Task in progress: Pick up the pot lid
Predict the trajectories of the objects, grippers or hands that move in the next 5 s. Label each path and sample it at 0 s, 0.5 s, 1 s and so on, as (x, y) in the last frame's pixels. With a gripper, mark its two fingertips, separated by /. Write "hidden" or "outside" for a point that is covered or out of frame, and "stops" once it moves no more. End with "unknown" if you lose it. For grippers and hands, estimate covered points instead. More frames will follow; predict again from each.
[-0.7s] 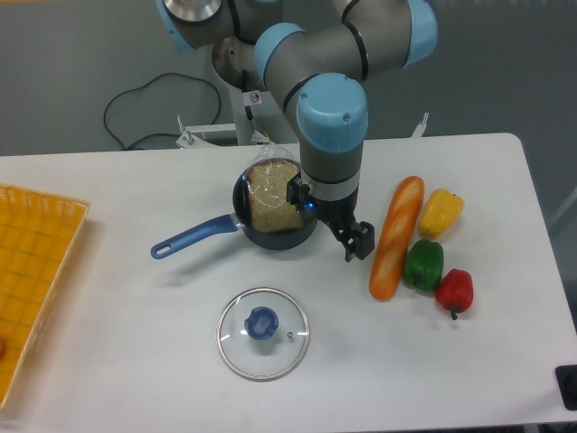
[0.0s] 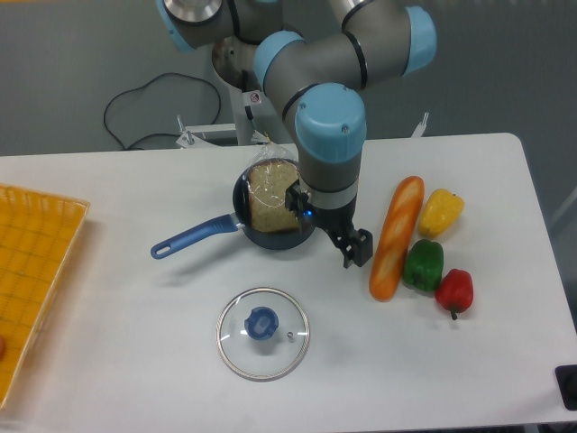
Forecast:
gripper: (347, 261)/(306, 228) (348, 286)/(304, 255) (335, 303)/(289, 277) (314, 303)/(265, 285) (302, 311)/(255, 294) (300, 320)/(258, 296) (292, 327)/(252, 301) (291, 331)/(250, 305) (285, 334)/(244, 308) (283, 338)/(243, 312) (280, 338)/(243, 314)

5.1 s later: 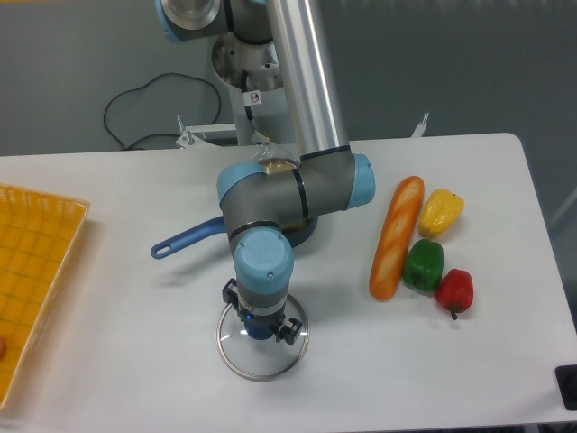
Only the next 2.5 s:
glass pot lid with blue knob: (262, 334) (262, 333) (262, 332) (263, 328) (268, 314) (273, 300)
gripper: (280, 337)/(244, 314) (275, 336)/(247, 316) (271, 333)/(252, 320) (270, 331)/(254, 320) (270, 323)/(254, 312) (280, 298)/(265, 286)

